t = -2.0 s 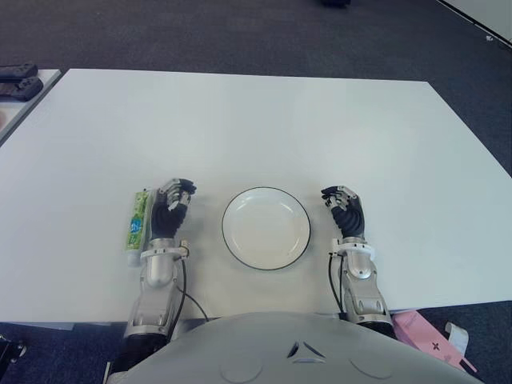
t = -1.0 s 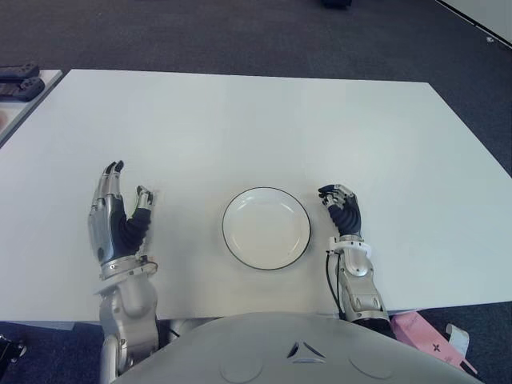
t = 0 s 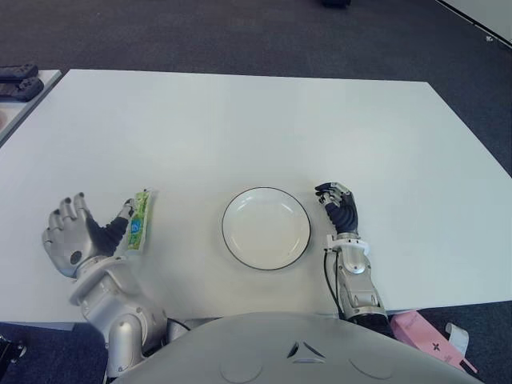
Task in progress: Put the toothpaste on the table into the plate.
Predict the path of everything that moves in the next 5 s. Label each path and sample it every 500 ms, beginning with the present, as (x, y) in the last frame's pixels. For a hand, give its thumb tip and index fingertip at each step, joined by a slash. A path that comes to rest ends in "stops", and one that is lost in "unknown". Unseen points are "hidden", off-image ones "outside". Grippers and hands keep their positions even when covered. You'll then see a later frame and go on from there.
green toothpaste tube: (138, 225) (138, 225) (138, 225) (140, 225) (149, 224) (155, 223) (159, 224) (158, 224) (153, 225) (140, 228) (129, 231)
left robot hand: (131, 200)/(82, 194) (140, 217)/(105, 212) (152, 224)/(121, 217) (159, 226)/(132, 217) (169, 226)/(142, 216) (174, 220)/(149, 209) (177, 209)/(153, 198) (175, 204)/(156, 193) (169, 204)/(158, 194) (161, 205)/(156, 195) (157, 205)/(155, 197)
right robot hand: (326, 194)/(315, 189) (326, 194)/(315, 189) (327, 195)/(315, 189) (327, 195)/(316, 189) (328, 196)/(318, 190) (329, 198)/(319, 191) (329, 199)/(320, 192) (331, 200)/(321, 194) (333, 201)/(323, 194) (335, 202)/(325, 194) (338, 202)/(327, 194)

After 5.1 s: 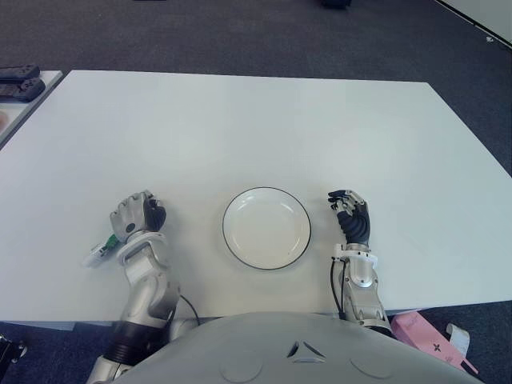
green toothpaste tube: (127, 232) (124, 232) (128, 244) (134, 239) (135, 231) (129, 206) (147, 179) (189, 178) (218, 182) (239, 196) (245, 215)
left robot hand: (156, 205)/(154, 198) (155, 206)/(158, 203) (157, 210)/(165, 207) (165, 204)/(172, 201) (169, 194)/(176, 190) (167, 170)/(175, 165) (190, 145)/(199, 140) (238, 158)/(249, 154) (263, 173)/(276, 173) (279, 201)/(289, 202) (285, 218)/(292, 223)

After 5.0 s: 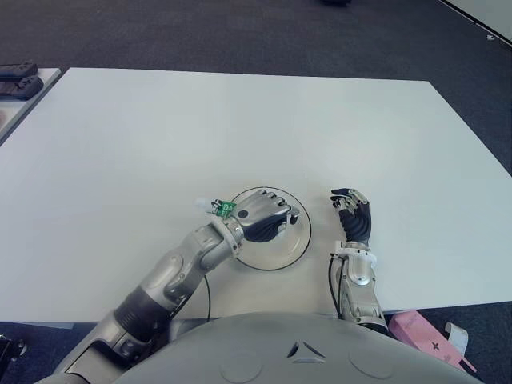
green toothpaste tube: (245, 215) (251, 219) (256, 223) stops
left robot hand: (285, 218)/(292, 223) (290, 218)/(302, 219) (296, 223)/(310, 212) (301, 245)/(316, 201) (304, 244)/(312, 191) (288, 213)/(283, 162) (253, 169)/(227, 124) (217, 168)/(198, 150) (206, 178)/(190, 165) (210, 187)/(198, 175) (214, 196)/(206, 186)

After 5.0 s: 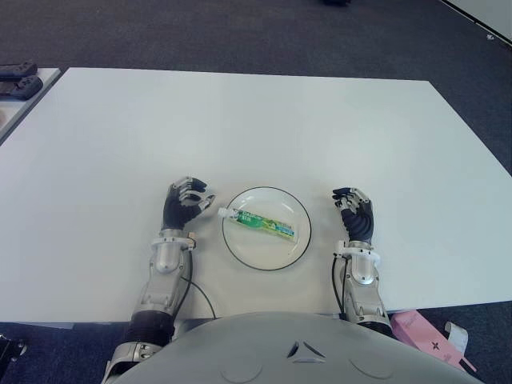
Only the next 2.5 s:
left robot hand: (214, 196)/(206, 186) (201, 193)/(209, 190) (199, 194)/(209, 191) (197, 195)/(208, 192) (196, 196)/(207, 193) (194, 197)/(204, 194)

